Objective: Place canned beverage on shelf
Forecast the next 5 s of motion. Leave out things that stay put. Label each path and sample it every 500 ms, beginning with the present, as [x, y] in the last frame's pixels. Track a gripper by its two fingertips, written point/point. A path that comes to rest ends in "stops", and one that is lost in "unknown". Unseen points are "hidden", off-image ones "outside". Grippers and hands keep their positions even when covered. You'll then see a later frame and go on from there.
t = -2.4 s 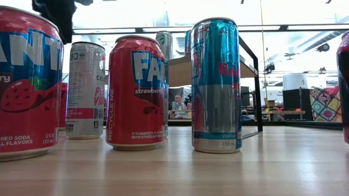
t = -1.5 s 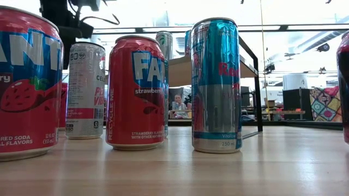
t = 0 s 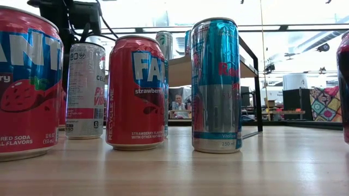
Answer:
red Coca-Cola can: [62, 107] [62, 107] [62, 107] [62, 107] [62, 107] [63, 103] [64, 98] [65, 92] [73, 63] [87, 17] [123, 0]
robot's left gripper: [63, 88]/[68, 92] [65, 79]/[71, 81] [67, 81]/[71, 84] [67, 83]/[72, 86] [64, 91]/[70, 96] [63, 91]/[68, 95] [57, 89]/[61, 93] [57, 82]/[61, 84] [61, 55]/[65, 53] [78, 11]/outside outside

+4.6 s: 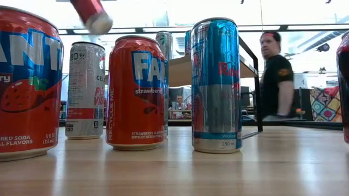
red Coca-Cola can: [89, 8] [132, 0] [168, 0] [180, 0] [183, 7] [162, 37] [88, 105] [80, 119] stops
red strawberry Fanta can: [26, 83] [26, 83] [26, 83] [26, 83] [26, 83] [24, 83] [15, 81] [10, 79] stops
robot's left gripper: [86, 2]/outside outside outside outside outside outside outside outside [94, 18]/[85, 8] [93, 49]/[87, 43] [96, 72]/[90, 70]

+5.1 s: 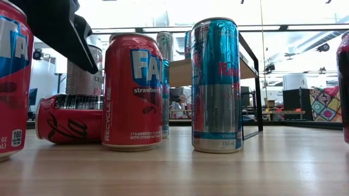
robot's left gripper: [96, 72]/[90, 70] [95, 77]/[84, 74] [91, 84]/[77, 82] [86, 81]/[68, 78] [79, 70]/[64, 68] [70, 70]/[67, 69] [71, 73]/[54, 67] [88, 70]/[74, 66] [95, 81]/[84, 81] [89, 76]/[75, 74] [74, 65]/[53, 60]
robot's right gripper: outside outside outside outside outside outside outside outside outside outside/[209, 0] outside/[207, 3]

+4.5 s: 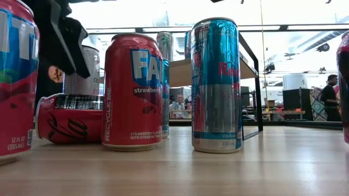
red Coca-Cola can: [80, 119] [80, 119] [80, 119] [80, 119] [80, 119] [80, 119] [80, 119] [82, 119] [90, 119] [93, 119] [93, 119]
red strawberry Fanta can: [14, 80] [14, 80] [14, 80] [14, 80] [14, 80] [14, 80] [22, 82] [25, 83] stops
white Celsius can: [81, 92] [82, 92] [83, 92] [87, 92] [88, 92] [89, 93] [93, 93] stops
robot's left gripper: [89, 76]/[75, 74] [74, 65]/[53, 60] [75, 85]/[52, 85] [86, 84]/[65, 84] [81, 85]/[63, 87] [80, 84]/[64, 83] [90, 90]/[74, 90] [83, 105]/[70, 108] [89, 111]/[80, 112] [93, 107]/[84, 109] [95, 104]/[87, 108]
robot's right gripper: outside/[209, 0] outside/[207, 3] outside/[205, 9] outside/[204, 10] outside/[207, 12] outside/[225, 14] outside/[245, 7] outside/[244, 7] outside/[243, 6] outside/[240, 3] outside/[240, 3]

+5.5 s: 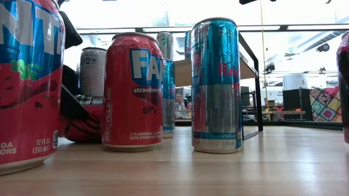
red Coca-Cola can: [94, 119] [93, 111] [86, 90] [86, 23] hidden hidden hidden [130, 0] [148, 0] hidden hidden
robot's left gripper: [96, 113]/[87, 119] [95, 111]/[88, 116] [88, 79]/[76, 81] [79, 16]/[60, 6] outside outside outside outside outside outside outside
robot's right gripper: outside/[239, 1] outside/[239, 1] outside outside outside outside outside/[136, 0] outside/[130, 5] outside/[161, 6] outside outside

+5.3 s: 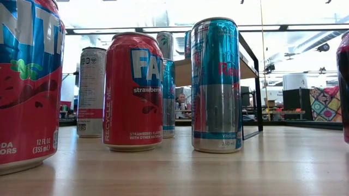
red Coca-Cola can: hidden hidden hidden hidden hidden hidden hidden hidden [175, 1] [190, 7] [206, 15]
robot's right gripper: outside outside outside outside outside outside outside outside outside [179, 1]/[182, 11] [201, 13]/[203, 25]

